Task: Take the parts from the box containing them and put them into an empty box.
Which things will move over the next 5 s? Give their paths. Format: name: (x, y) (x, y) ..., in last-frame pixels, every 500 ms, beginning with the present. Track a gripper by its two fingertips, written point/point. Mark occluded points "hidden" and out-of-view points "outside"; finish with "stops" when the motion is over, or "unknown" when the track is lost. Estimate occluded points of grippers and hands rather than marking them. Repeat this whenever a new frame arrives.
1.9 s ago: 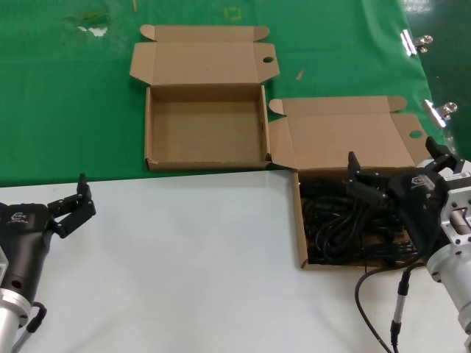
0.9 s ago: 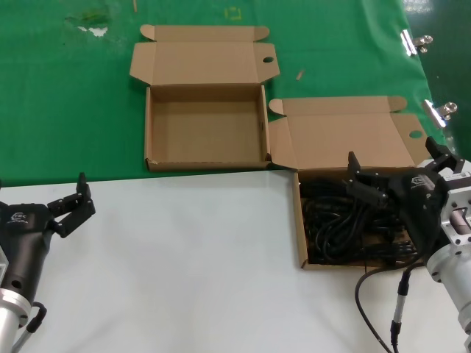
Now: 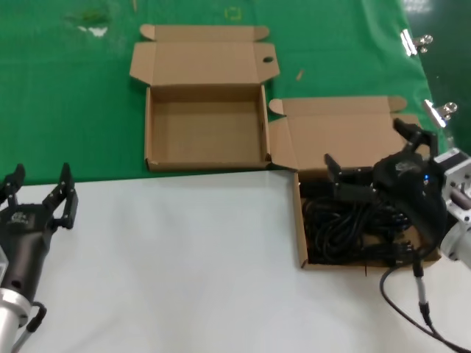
black coiled power cable: (350, 222) (350, 222) (350, 222) (350, 222) (350, 222) (350, 222) (350, 222) (346, 220) (344, 211) (314, 186) (284, 161)
robot's left gripper: (17, 167)/(66, 167) (35, 164)/(51, 164) (40, 163)/(47, 163) stops
robot's right gripper: (330, 156)/(395, 122) (326, 177)/(358, 100) (363, 236)/(343, 158) (381, 230)/(341, 171) (384, 228)/(342, 179) (385, 230)/(347, 186) (371, 227)/(346, 198) (362, 222)/(352, 211) (356, 211)/(352, 206) (346, 200)/(342, 194) (308, 164)/(306, 157)

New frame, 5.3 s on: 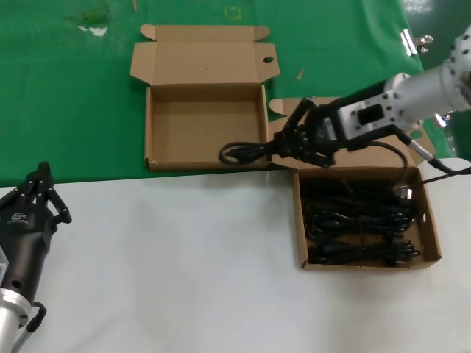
black coiled power cable: (266, 146) (233, 128) (208, 114) (208, 123) (208, 130) (208, 136) (208, 141) stops
robot's right gripper: (274, 151)/(271, 145) (225, 129)/(223, 123) (211, 118)/(209, 112) (210, 129)/(208, 123) (211, 134)/(208, 125) (215, 133)/(208, 110) (242, 120)/(233, 73) (274, 105)/(285, 38) (333, 93)/(374, 30) (373, 116)/(430, 61) (395, 134)/(457, 84)

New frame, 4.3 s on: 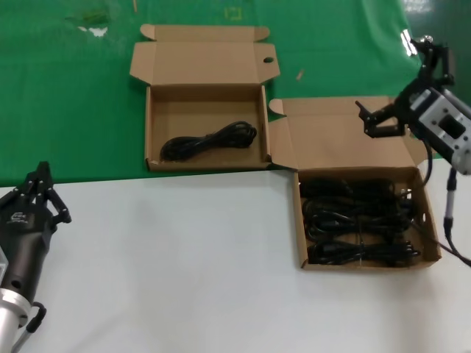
robot's left gripper: (41, 163)/(46, 163) (41, 163)/(46, 163) (40, 163)/(47, 163) (30, 164)/(55, 164) (13, 169)/(70, 168) (1, 173)/(78, 173) outside/(82, 175) stops
robot's right gripper: (359, 103)/(411, 45) (393, 132)/(453, 81) (395, 134)/(456, 84) (385, 140)/(449, 95) (374, 145)/(442, 107) (366, 150)/(437, 119) (361, 153)/(435, 132) (359, 155)/(434, 143) stops

